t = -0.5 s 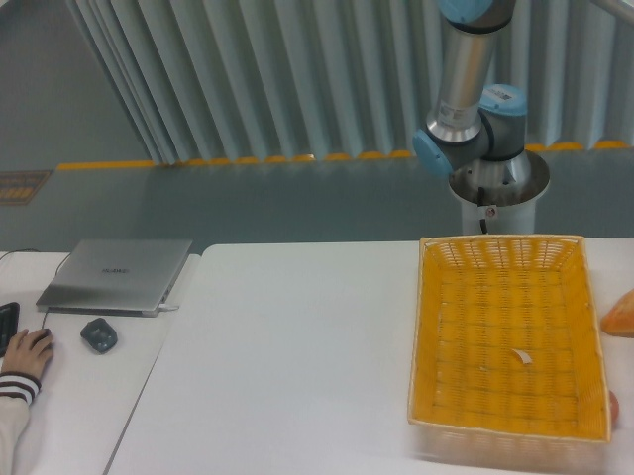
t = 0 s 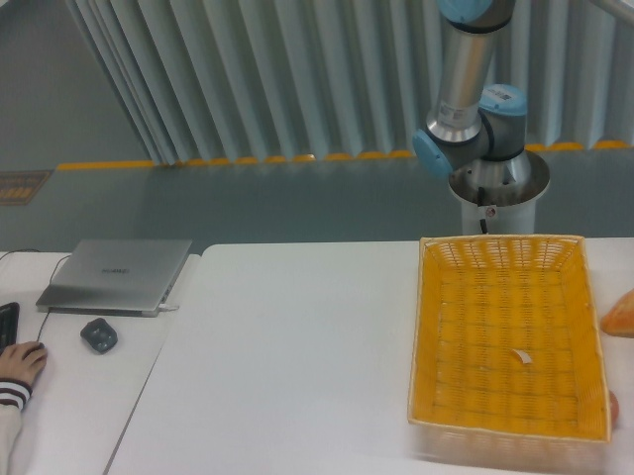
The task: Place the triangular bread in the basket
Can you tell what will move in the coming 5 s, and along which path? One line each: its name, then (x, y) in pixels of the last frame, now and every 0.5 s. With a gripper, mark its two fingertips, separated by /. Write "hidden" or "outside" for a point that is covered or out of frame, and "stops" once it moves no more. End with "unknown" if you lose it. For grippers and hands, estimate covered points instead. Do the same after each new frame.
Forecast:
triangular bread: (626, 318) (626, 318) (626, 318) (626, 318) (626, 318) (626, 318) (626, 319) (627, 322) (629, 321) (631, 306) (618, 300)

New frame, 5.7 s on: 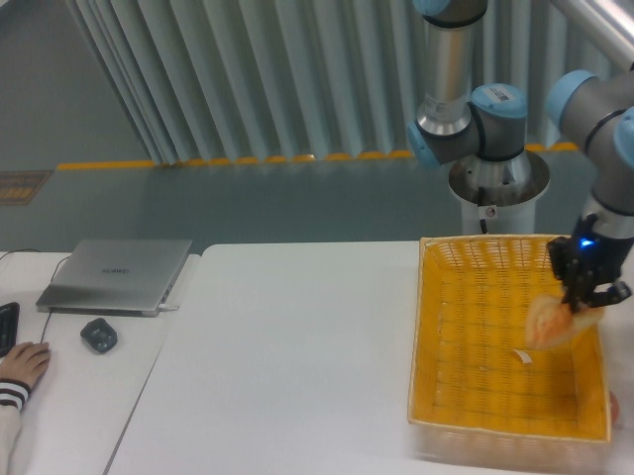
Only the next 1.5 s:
triangular bread: (557, 323) (513, 334) (525, 360) (525, 360)
gripper: (579, 309)/(574, 305) (523, 321)/(517, 315) (566, 337)/(523, 303) outside/(594, 295)

